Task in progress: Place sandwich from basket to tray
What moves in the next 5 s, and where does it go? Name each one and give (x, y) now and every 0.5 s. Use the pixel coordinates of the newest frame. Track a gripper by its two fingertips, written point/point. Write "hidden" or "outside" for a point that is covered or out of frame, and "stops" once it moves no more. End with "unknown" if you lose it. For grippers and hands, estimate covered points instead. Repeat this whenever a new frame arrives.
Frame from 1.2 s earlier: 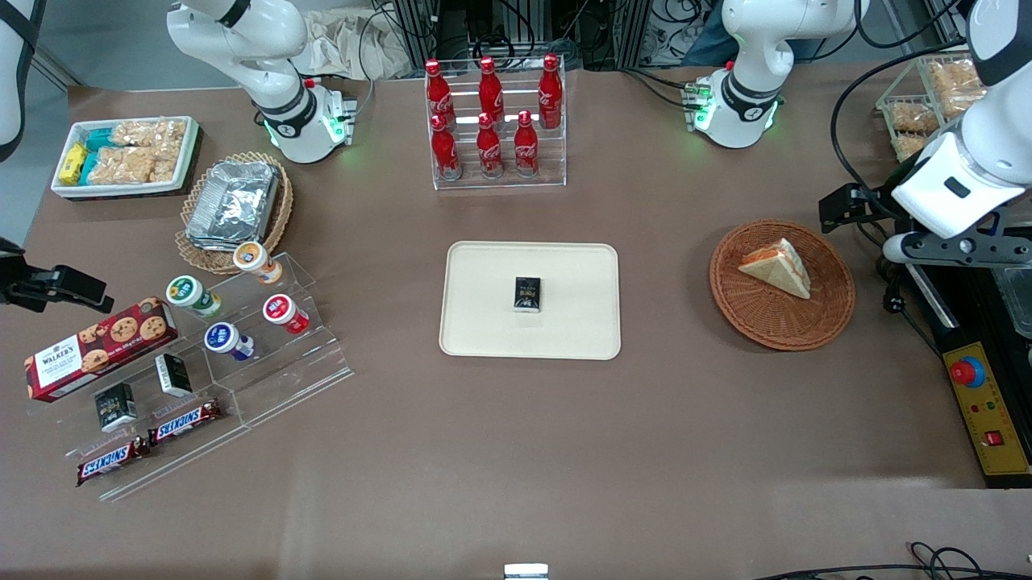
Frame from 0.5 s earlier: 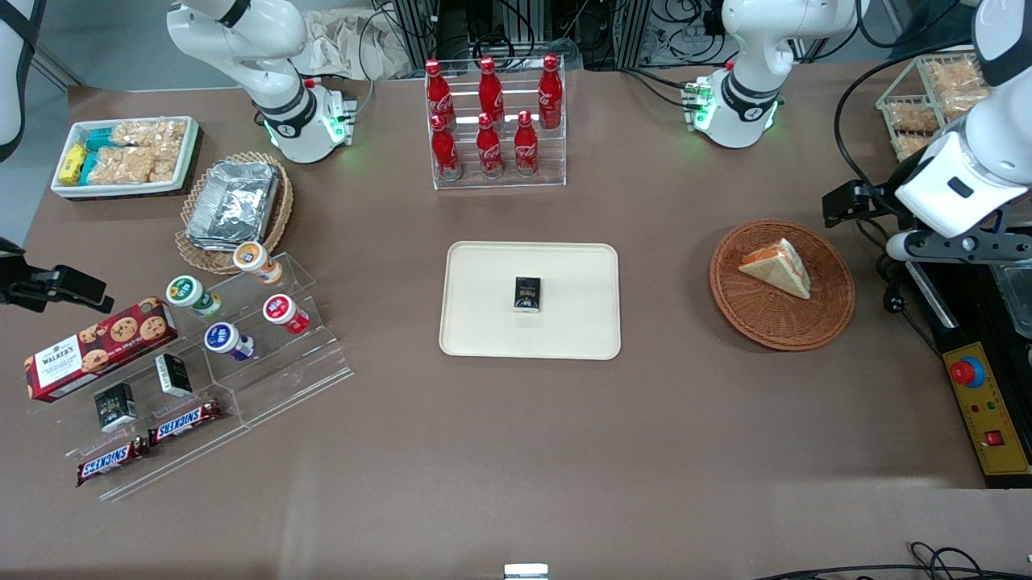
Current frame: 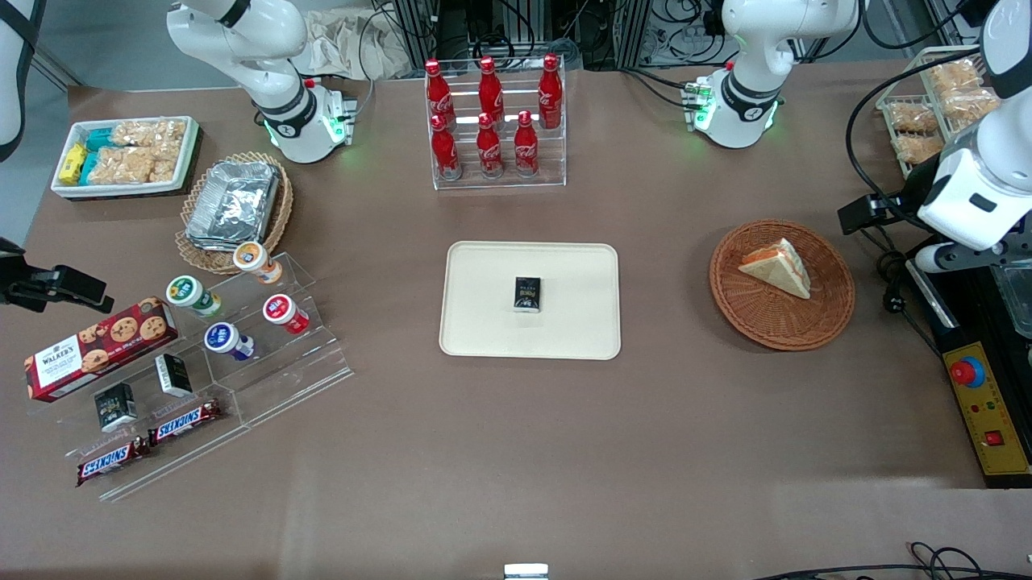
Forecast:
wrapped triangular sandwich: (777, 267) (777, 267) (777, 267) (777, 267) (777, 267) (777, 267) (777, 267) (779, 266) (767, 260) (721, 257) (673, 271)
gripper: (845, 230)/(909, 219) (845, 224)/(895, 195) (841, 227)/(876, 190) (822, 248)/(849, 210) (793, 266)/(813, 230) (778, 271)/(797, 237) (769, 275)/(785, 245) (775, 267)/(783, 255) (762, 248)/(771, 242) (703, 236)/(714, 233) (625, 249)/(636, 249)

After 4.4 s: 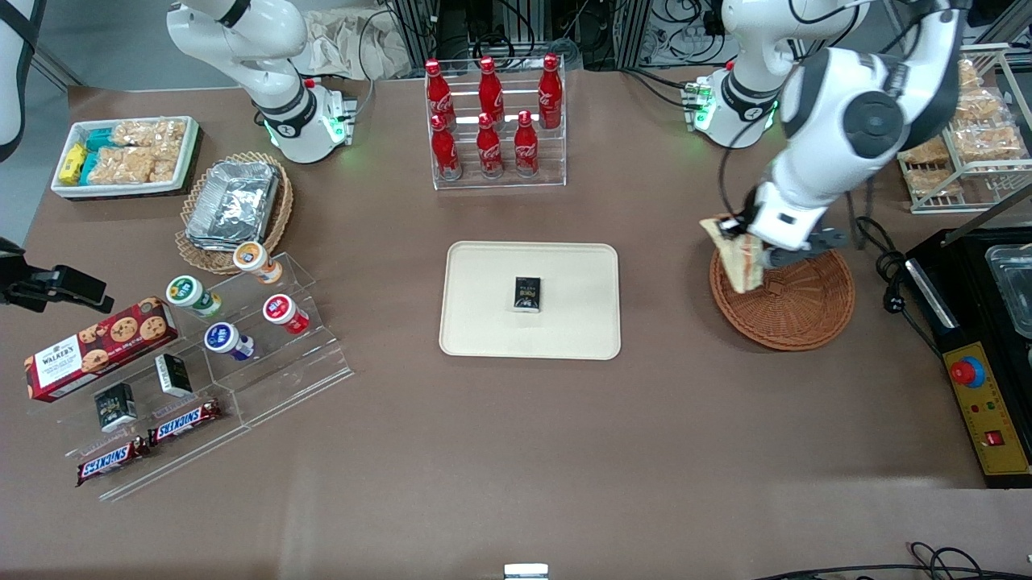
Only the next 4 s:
wrapped triangular sandwich: (735, 253) (688, 267) (640, 281) (601, 292) stops
gripper: (728, 238)/(739, 234) (644, 241)/(655, 241) (604, 270)/(614, 271) (599, 277)/(609, 277) (595, 278)/(610, 279) (588, 283)/(632, 287) (620, 276)/(677, 277) (727, 264)/(791, 263) unknown

